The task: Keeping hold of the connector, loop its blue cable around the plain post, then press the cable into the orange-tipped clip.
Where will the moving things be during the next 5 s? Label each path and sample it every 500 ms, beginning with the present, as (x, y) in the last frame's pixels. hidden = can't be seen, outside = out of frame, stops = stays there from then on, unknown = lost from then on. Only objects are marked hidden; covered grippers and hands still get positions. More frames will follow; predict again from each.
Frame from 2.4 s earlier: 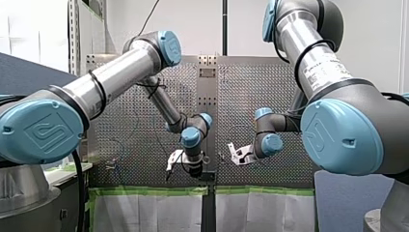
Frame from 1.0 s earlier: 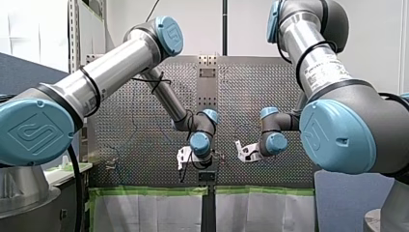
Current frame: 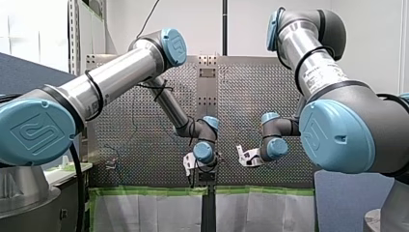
blue cable with connector: (244, 160) (245, 157) (246, 154) (246, 151) stops
robot's left gripper: (213, 161) (209, 160) (208, 163) (205, 159) (201, 158) (201, 157) (199, 158) (195, 161) (199, 160) (202, 161) (207, 161)
robot's right gripper: (252, 162) (256, 160) (261, 158) (266, 155) (267, 151) (266, 154) (266, 151) stops

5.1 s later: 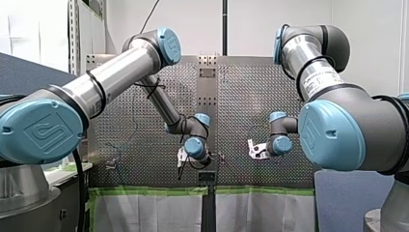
blue cable with connector: (246, 150) (246, 150) (246, 150) (246, 150) (246, 150) (246, 150) (245, 149) (243, 148) (241, 146) (236, 140) (231, 138)
robot's left gripper: (208, 160) (214, 169) (216, 161) (220, 161) (222, 161) (221, 160) (220, 148) (213, 137) (207, 131) (201, 124) (193, 119)
robot's right gripper: (263, 153) (263, 154) (262, 153) (262, 153) (262, 154) (262, 154) (262, 155) (261, 156) (264, 153) (270, 133) (271, 120)

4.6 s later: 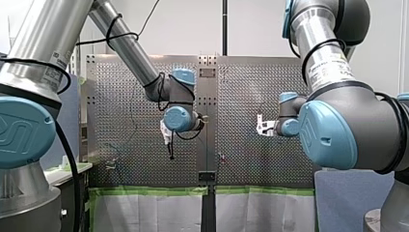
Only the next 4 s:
blue cable with connector: (235, 138) (230, 138) (226, 138) stops
robot's left gripper: (200, 122) (191, 118) stops
robot's right gripper: (271, 129) (270, 121) stops

